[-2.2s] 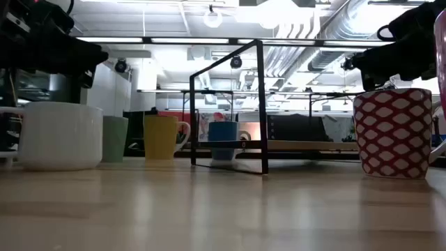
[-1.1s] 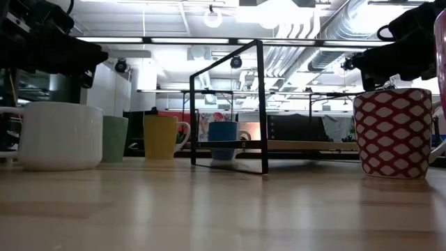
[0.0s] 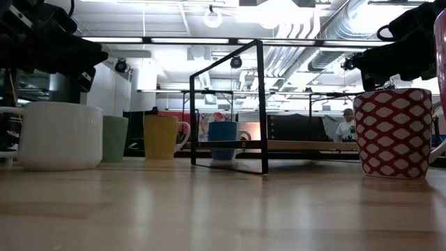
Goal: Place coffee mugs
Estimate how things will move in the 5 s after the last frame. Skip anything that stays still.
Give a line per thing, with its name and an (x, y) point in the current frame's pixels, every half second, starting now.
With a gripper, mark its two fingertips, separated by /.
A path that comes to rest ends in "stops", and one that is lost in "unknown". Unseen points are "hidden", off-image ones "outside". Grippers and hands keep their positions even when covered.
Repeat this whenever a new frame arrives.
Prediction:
robot's left gripper: (107, 55)/(101, 49) (113, 24)/(110, 17) (115, 25)/(111, 18) (116, 28)/(113, 21) (112, 7)/(109, 0) (117, 4)/outside (116, 3)/outside (116, 2)/outside (117, 12)/(114, 5) stops
robot's right gripper: (364, 58)/(354, 64) (357, 39)/(348, 47) (353, 40)/(346, 48) (350, 42)/(344, 50) (346, 20)/(342, 29) (349, 14)/(348, 23) (353, 21)/(350, 32) (367, 67)/(368, 76) (377, 72)/(375, 79) (376, 97)/(373, 101) (372, 115)/(368, 117)

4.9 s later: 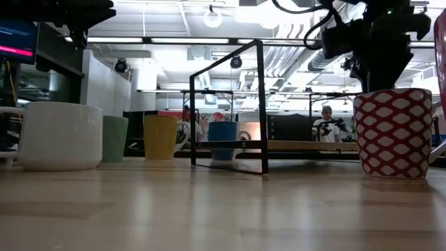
red and white patterned mug: (397, 133) (397, 133) (378, 111) (355, 83) (326, 70) (296, 76) (284, 82) (283, 95) (279, 97) (282, 102) (279, 104)
robot's right gripper: (373, 111)/(370, 113) (372, 128)/(369, 129) (375, 127)/(375, 128) (362, 67)/(362, 67) (311, 78)/(311, 78) (284, 73)/(284, 73) (281, 86)/(281, 86) (280, 94)/(280, 94) (277, 96)/(277, 96) (278, 99)/(278, 99) (278, 99)/(279, 99)

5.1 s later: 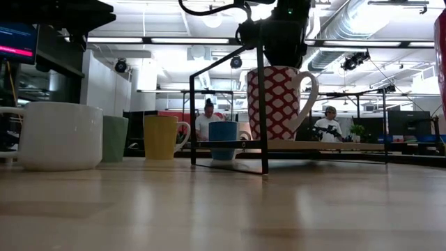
robot's left gripper: (117, 16)/(114, 10) (117, 16)/(114, 10) (117, 16)/(114, 10) (117, 16)/(115, 10) (117, 16)/(115, 10) (117, 17)/(115, 10) (119, 28)/(119, 22) (123, 20)/(124, 16) (130, 10)/(132, 7) (127, 38)/(129, 36) (109, 74)/(113, 72)
robot's right gripper: (278, 99)/(279, 100) (277, 97)/(278, 98) (266, 48)/(267, 53) outside/(315, 3) (371, 37)/(369, 45) (361, 61)/(356, 71) (343, 19)/(337, 31) (342, 18)/(336, 31) (342, 28)/(337, 40) (342, 33)/(337, 45) (342, 33)/(337, 45)

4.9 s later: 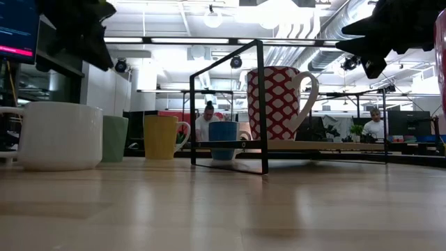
green mug: (107, 139) (107, 139) (107, 139) (107, 139) (107, 139) (107, 139) (113, 134) (133, 109) (171, 75) (207, 69) (223, 78)
robot's left gripper: (109, 70)/(113, 68) (110, 92)/(115, 90) (119, 108)/(123, 106) (118, 118)/(122, 117) (115, 127)/(120, 126) (118, 132)/(122, 131) (119, 136)/(120, 136) (144, 100)/(144, 99) (184, 56)/(185, 56) (224, 56)/(224, 56) (234, 72)/(234, 72)

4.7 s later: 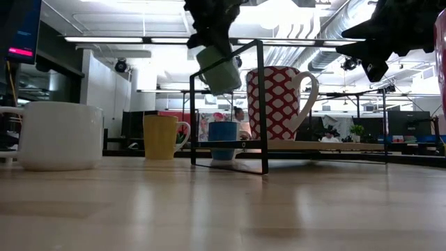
green mug: (218, 70) (226, 84) (228, 94) (227, 99) (225, 103) (225, 106) (226, 106) (226, 107) (226, 107) (226, 109) (227, 112)
robot's left gripper: (229, 62)/(229, 62) (237, 76)/(238, 76) (239, 89)/(239, 89) (241, 90)/(241, 90) (238, 93)/(238, 92) (237, 98)/(237, 98) (238, 97)/(239, 97) (238, 98)/(239, 97) (238, 98)/(239, 97) (235, 101)/(237, 100) (235, 101)/(238, 99)

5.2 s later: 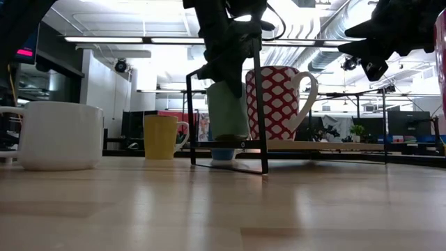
robot's left gripper: (235, 100)/(238, 98) (235, 97)/(238, 94) (240, 70)/(243, 67) (201, 54)/(200, 51) (155, 36)/(153, 34) (119, 48)/(118, 46) (116, 67)/(116, 64) (133, 81)/(134, 77) stops
robot's right gripper: (346, 36)/(340, 48) (346, 40)/(341, 51) (347, 42)/(341, 53) (346, 42)/(341, 53) (337, 43)/(334, 53) (332, 34)/(331, 44) (331, 34)/(333, 44) (333, 11)/(336, 20) outside (274, 3)/(279, 5) (246, 46)/(250, 48)

